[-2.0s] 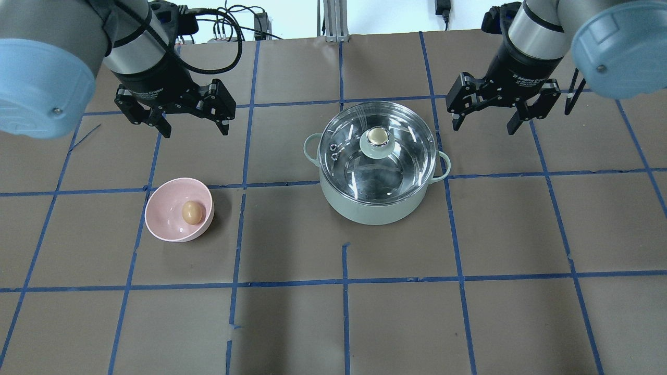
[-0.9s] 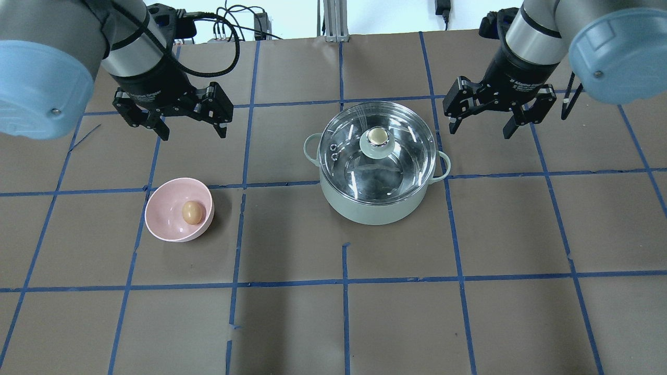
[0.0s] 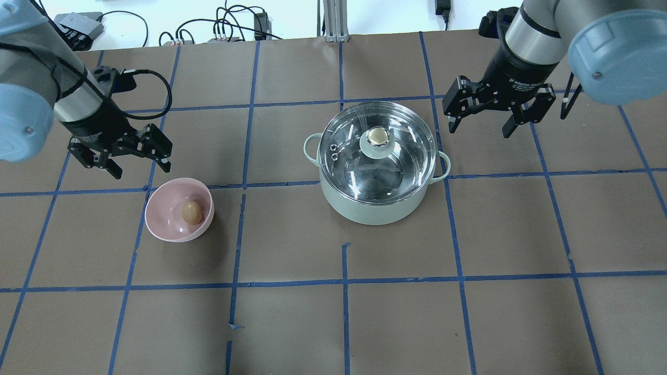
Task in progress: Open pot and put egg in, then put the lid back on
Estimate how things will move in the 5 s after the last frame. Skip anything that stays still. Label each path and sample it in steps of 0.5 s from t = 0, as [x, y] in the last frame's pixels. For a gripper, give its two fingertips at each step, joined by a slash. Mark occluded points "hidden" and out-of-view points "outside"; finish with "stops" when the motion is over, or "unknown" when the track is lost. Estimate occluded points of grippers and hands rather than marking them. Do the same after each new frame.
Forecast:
robot's left gripper: [123, 175]/[167, 169] [140, 202]/[182, 194] [154, 207]/[193, 201] [163, 213]/[200, 207] [165, 216]/[202, 211] [166, 217]/[202, 213] [166, 220]/[202, 215] [165, 224]/[201, 219] [166, 225]/[201, 220] [165, 220]/[200, 215] [167, 215]/[202, 211]
robot's right gripper: [451, 131]/[500, 136] [451, 132]/[500, 138] [451, 133]/[500, 138] [451, 133]/[500, 138] [451, 133]/[500, 138] [451, 133]/[500, 138] [451, 133]/[500, 138] [451, 133]/[500, 138] [450, 129]/[499, 135] [406, 116]/[453, 123] [356, 123]/[401, 130]

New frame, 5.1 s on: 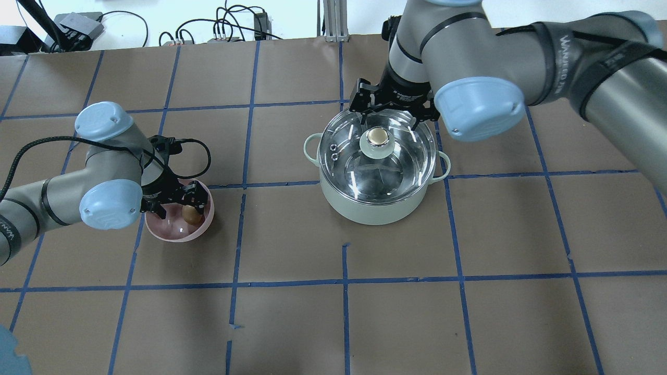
brown egg: [193, 213] [193, 213] [189, 212] [185, 212] [182, 209] [180, 204] [177, 200] [174, 192] [192, 155] [267, 135] [327, 126]
glass pot lid: [377, 152] [377, 152] [378, 151] [380, 150] [396, 144] [423, 136] [450, 128] [466, 130] [499, 132] [514, 134] [525, 136]
robot's left gripper: [167, 215]/[202, 211] [166, 213]/[201, 208] [168, 212]/[202, 205] [169, 214]/[201, 206] [177, 213]/[195, 209] [176, 212]/[194, 208] [171, 202]/[190, 198] [165, 191]/[185, 186] [185, 149]/[206, 148] [265, 115]/[286, 117] [342, 135]/[362, 139]
robot's right gripper: [352, 125]/[396, 131] [351, 132]/[394, 134] [356, 141]/[393, 142] [365, 142]/[388, 143] [383, 123]/[406, 124] [422, 107]/[447, 109] [439, 115]/[465, 118] [466, 117]/[492, 119] [498, 119]/[524, 120] [507, 119]/[533, 121] [519, 123]/[544, 124]

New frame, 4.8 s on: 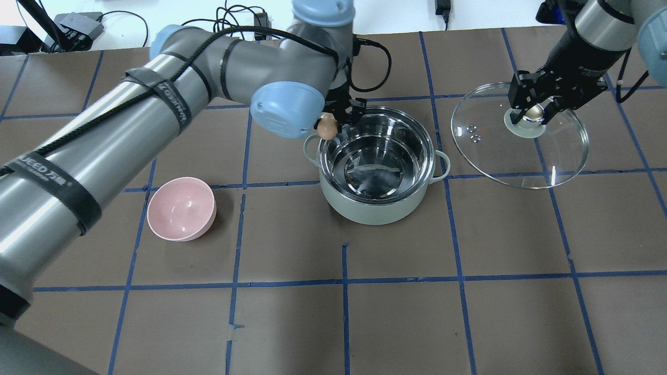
brown egg: [327, 126] hidden hidden hidden hidden [342, 165] stops
glass pot lid: [520, 135] [533, 138] [539, 140] [526, 139] [496, 137] [465, 136] [439, 139] [415, 144] [392, 149] [379, 152] [379, 152]
robot's left gripper: [321, 126]/[342, 130] [358, 147]/[377, 152] [360, 158]/[378, 164] [354, 158]/[381, 166] [333, 141]/[377, 152] [245, 147]/[297, 152] [202, 129]/[252, 132] [186, 120]/[236, 121] stops
robot's right gripper: [513, 123]/[538, 124] [531, 126]/[555, 126] [533, 128]/[558, 128] [533, 128]/[557, 128] [527, 126]/[552, 127] [474, 123]/[500, 126] [395, 130]/[420, 132] [372, 139]/[396, 141] [367, 143]/[390, 144] stops

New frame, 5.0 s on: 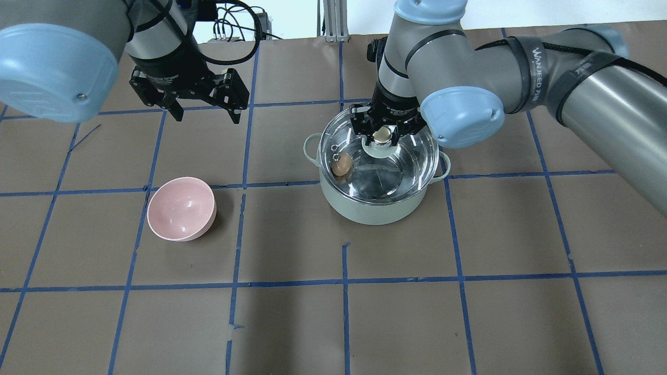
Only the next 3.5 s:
robot's right gripper: [367, 142]/[390, 143] [366, 141]/[389, 142] [365, 139]/[390, 140] [362, 135]/[393, 136] [377, 119]/[420, 122] [422, 112]/[470, 117] [429, 125]/[479, 129] [428, 130]/[478, 134]

